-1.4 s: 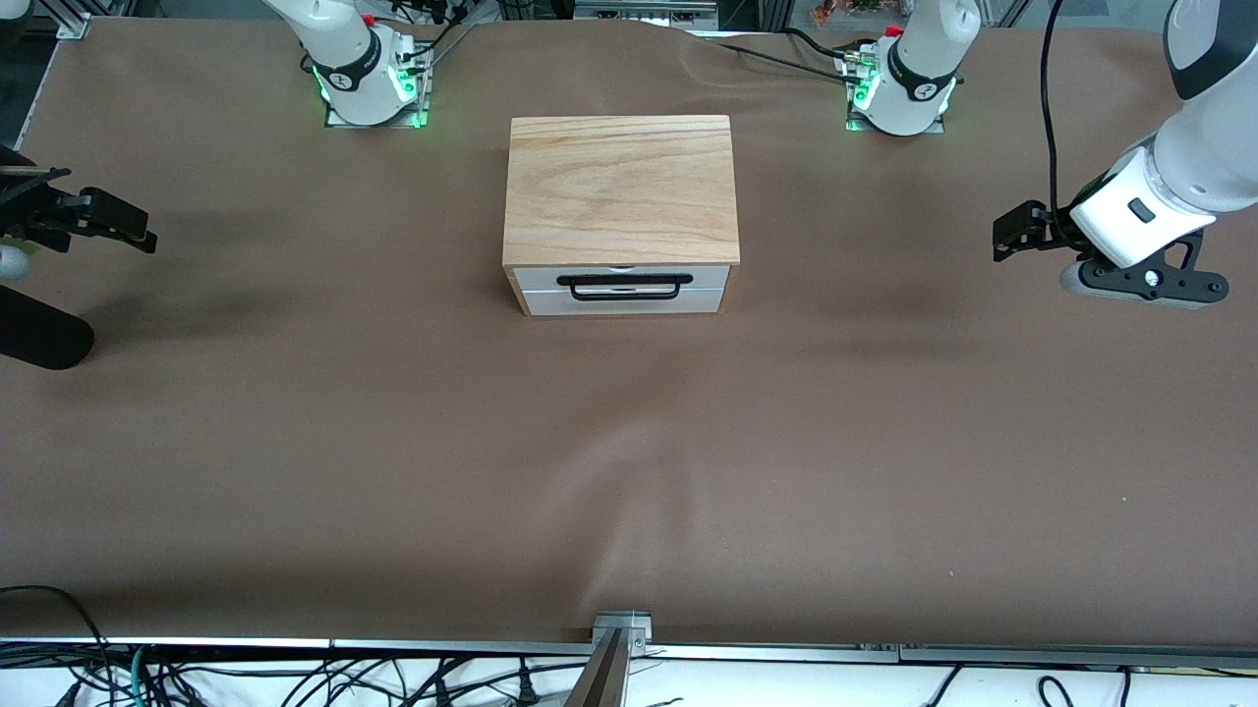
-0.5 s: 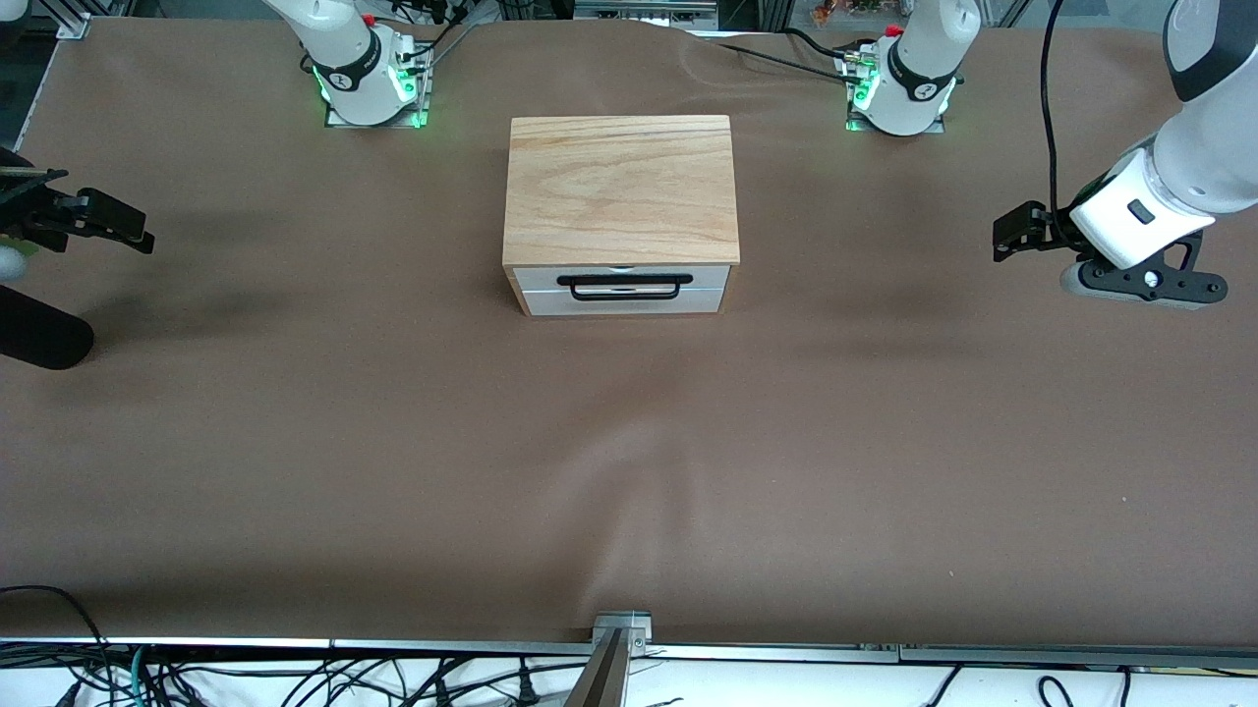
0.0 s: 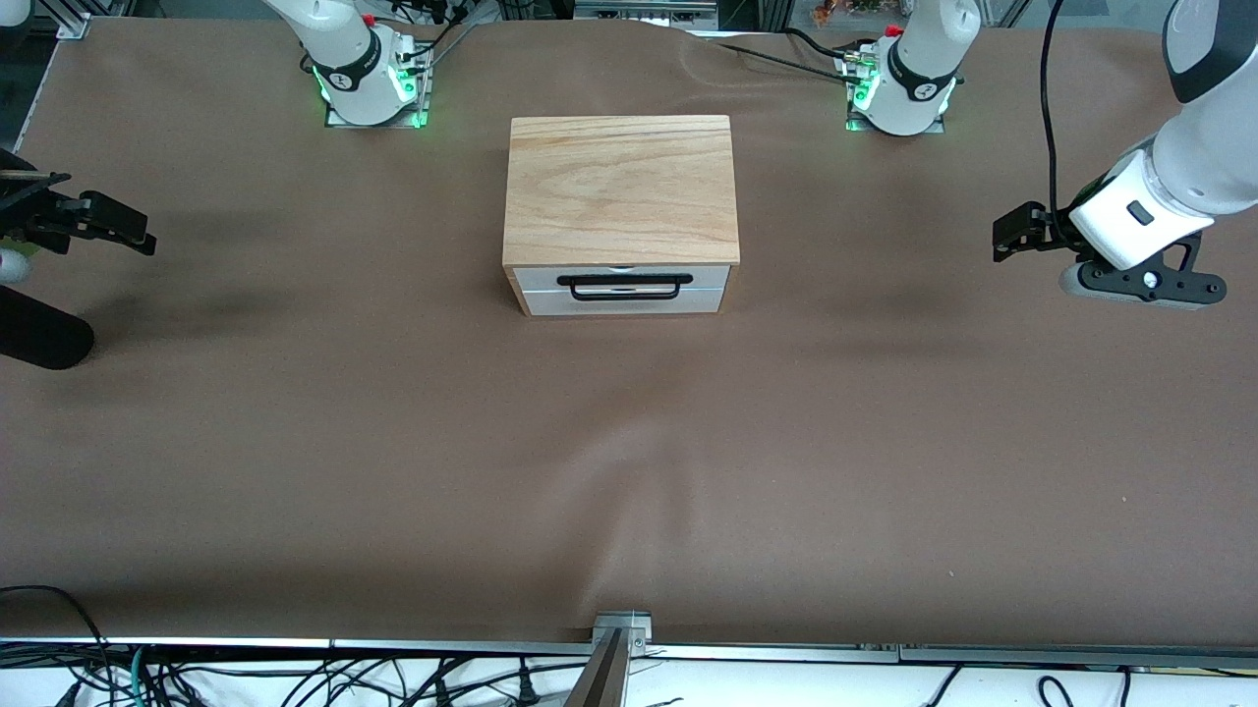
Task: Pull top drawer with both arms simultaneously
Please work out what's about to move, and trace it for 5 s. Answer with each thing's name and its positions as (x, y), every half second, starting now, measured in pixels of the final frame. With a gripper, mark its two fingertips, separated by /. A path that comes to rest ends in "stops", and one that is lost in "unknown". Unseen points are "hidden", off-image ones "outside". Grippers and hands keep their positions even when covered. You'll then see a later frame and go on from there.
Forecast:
robot's left gripper: (998, 253)/(1073, 263) (994, 259)/(1069, 267) (967, 294)/(1036, 299) (924, 326)/(985, 329) (828, 334)/(873, 341) (764, 337)/(787, 350) (731, 313)/(734, 334) (695, 299)/(693, 316) (674, 282)/(672, 298) (666, 279)/(665, 287) (666, 280)/(665, 287)
robot's right gripper: (70, 247)/(149, 248) (70, 247)/(149, 248) (70, 247)/(148, 248) (107, 268)/(182, 268) (193, 313)/(263, 306) (254, 361)/(319, 352) (366, 378)/(411, 376) (451, 375)/(473, 376) (538, 347)/(548, 335) (556, 322)/(563, 299) (569, 300)/(570, 270)

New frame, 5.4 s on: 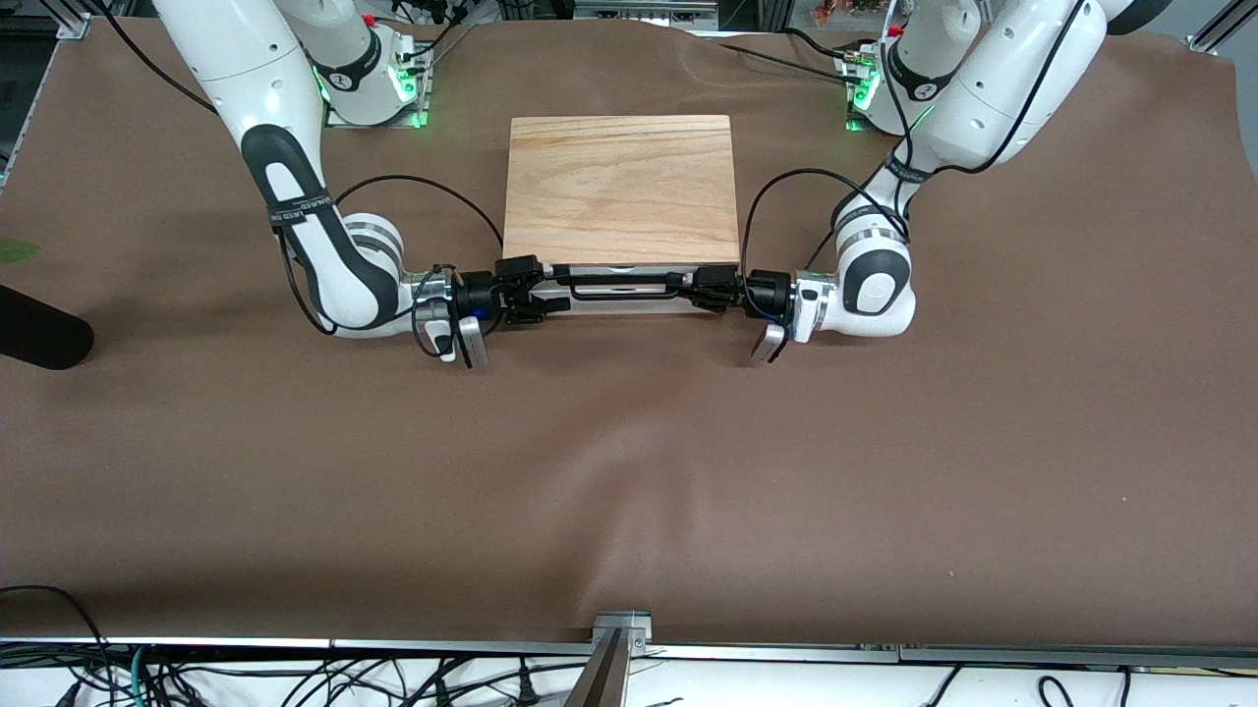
robot's left gripper: (666, 280)/(665, 287) (665, 283)/(665, 290) (665, 283)/(665, 291) (665, 283)/(665, 291) (665, 283)/(665, 291) (665, 283)/(665, 291) (665, 283)/(665, 291) (665, 284)/(665, 292) (665, 285)/(665, 293) (665, 288)/(665, 296) (667, 308)/(667, 314)
robot's right gripper: (572, 301)/(571, 271) (584, 320)/(582, 292) (603, 311)/(601, 285) (604, 308)/(602, 286) (599, 307)/(597, 287) (596, 303)/(594, 290) (595, 301)/(593, 288) (597, 298)/(595, 286) (598, 292)/(598, 288) (599, 295)/(598, 292) (601, 315)/(601, 312)

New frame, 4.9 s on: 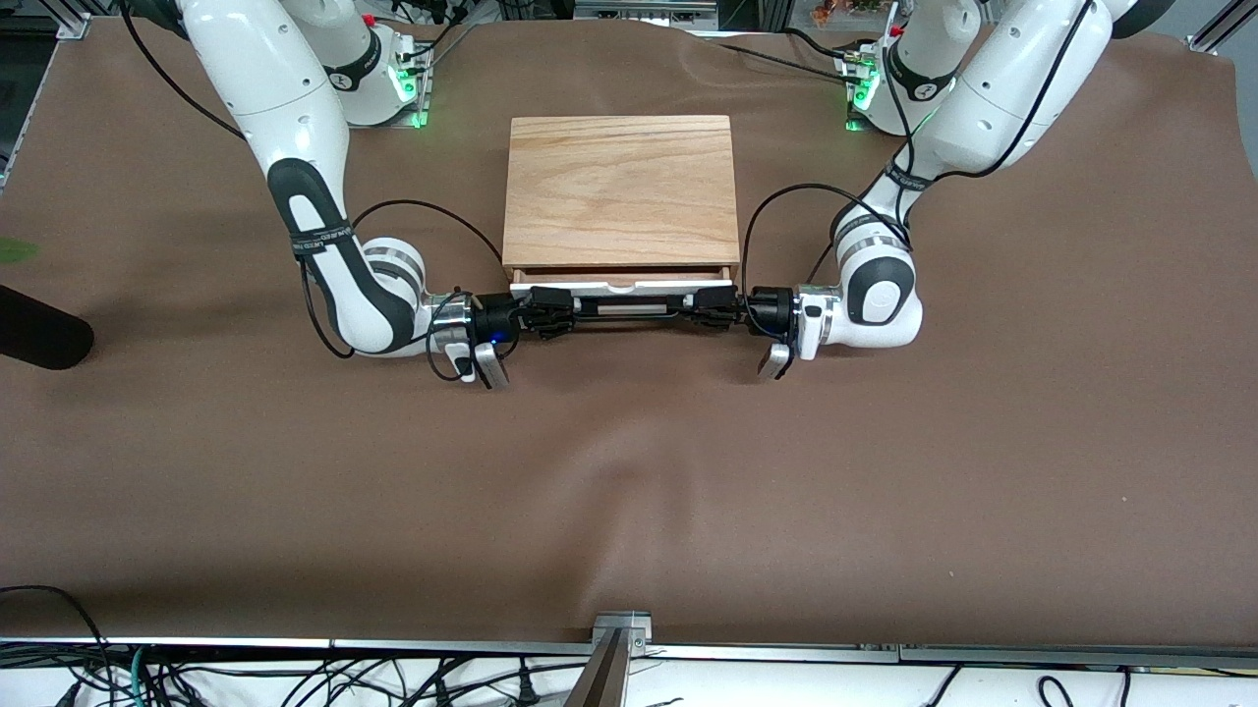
wooden drawer with white front and black handle: (621, 230) (622, 252) (623, 274) (621, 291) (617, 310) (617, 314) (617, 332) stops
robot's left gripper: (667, 302)/(666, 309) (669, 326)/(669, 331) (679, 358)/(678, 360) (678, 373)/(678, 374) (700, 401)/(700, 401) (708, 400)/(708, 401) (815, 391)/(834, 403) (901, 344)/(937, 365) (959, 313)/(1011, 338) (999, 267)/(1062, 285) (1033, 241)/(1105, 253)
robot's right gripper: (600, 310)/(600, 307) (603, 332)/(602, 330) (601, 359)/(601, 357) (600, 372)/(600, 370) (592, 392)/(592, 391) (593, 394)/(593, 393) (585, 416)/(586, 409) (575, 427)/(579, 410) (541, 435)/(557, 419) (428, 433)/(463, 417) (282, 402)/(330, 387)

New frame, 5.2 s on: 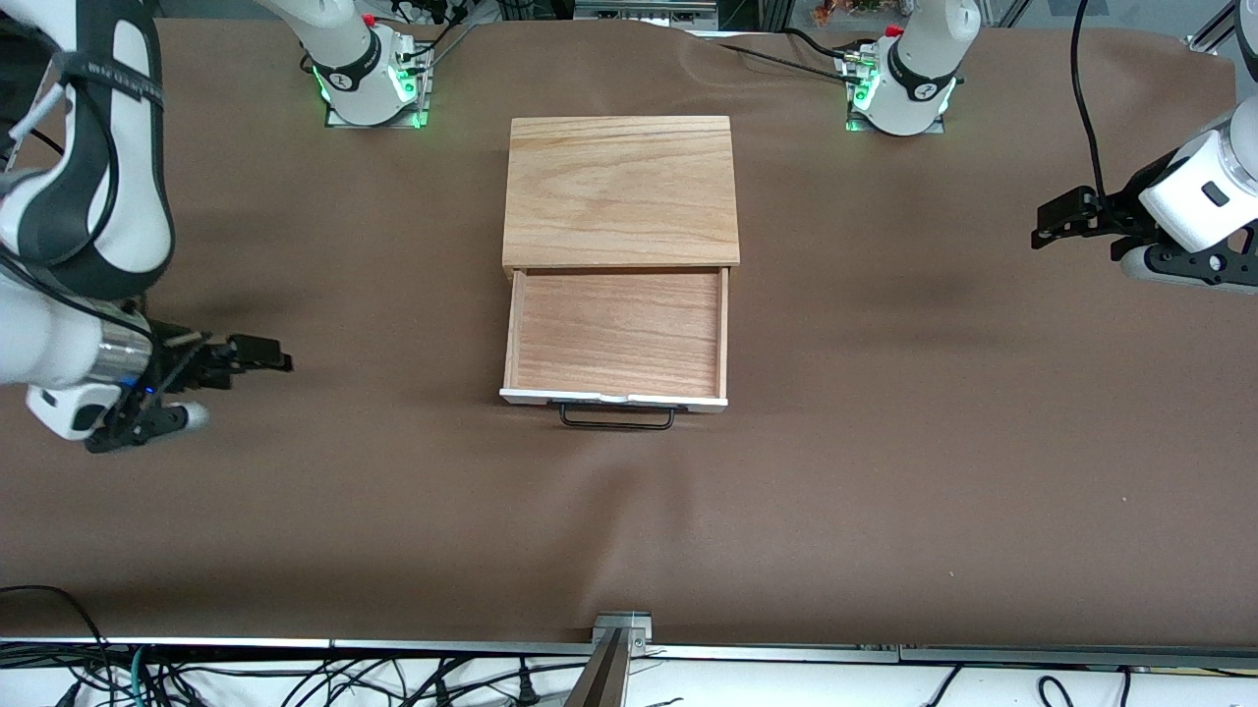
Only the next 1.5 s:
robot's right gripper: (233, 382)/(289, 365) (66, 330)/(141, 315) outside/(41, 272) (18, 248)/(99, 244)

